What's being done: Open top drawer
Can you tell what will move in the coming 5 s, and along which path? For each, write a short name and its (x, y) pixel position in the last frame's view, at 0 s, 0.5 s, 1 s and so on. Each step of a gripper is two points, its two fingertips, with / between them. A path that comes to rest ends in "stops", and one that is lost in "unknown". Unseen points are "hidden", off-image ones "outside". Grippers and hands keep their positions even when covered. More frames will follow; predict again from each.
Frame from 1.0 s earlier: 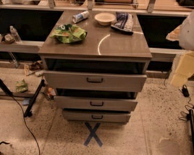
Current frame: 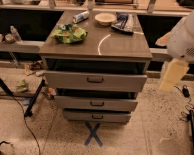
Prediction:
gray top drawer: (95, 76) (95, 76) (95, 76) (95, 76) (95, 76) (95, 76) (95, 76) (95, 76) (95, 76) (94, 79) (94, 81)
robot gripper with yellow fingers: (163, 90)/(156, 43) (147, 97)/(142, 52) (131, 105)/(127, 61) (118, 109)/(114, 69) (110, 110)/(106, 73) (107, 106)/(103, 71) (107, 101)/(103, 71) (109, 95)/(105, 71) (110, 87)/(108, 75) (112, 87)/(111, 80) (114, 90)/(112, 83)

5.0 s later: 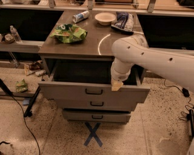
gray top drawer: (94, 81) (94, 82) (94, 83) (94, 83) (94, 83) (94, 83) (93, 86) (93, 88) (93, 90) stops
robot gripper with yellow fingers: (114, 90)/(112, 83) (116, 91)/(113, 83) (116, 86)/(114, 83) (113, 85)/(111, 82) (108, 85)/(106, 83) (107, 88)/(105, 85) (105, 91)/(104, 88) (109, 96)/(107, 93) (112, 101)/(111, 98) (114, 94)/(112, 92) (120, 82)/(118, 79)

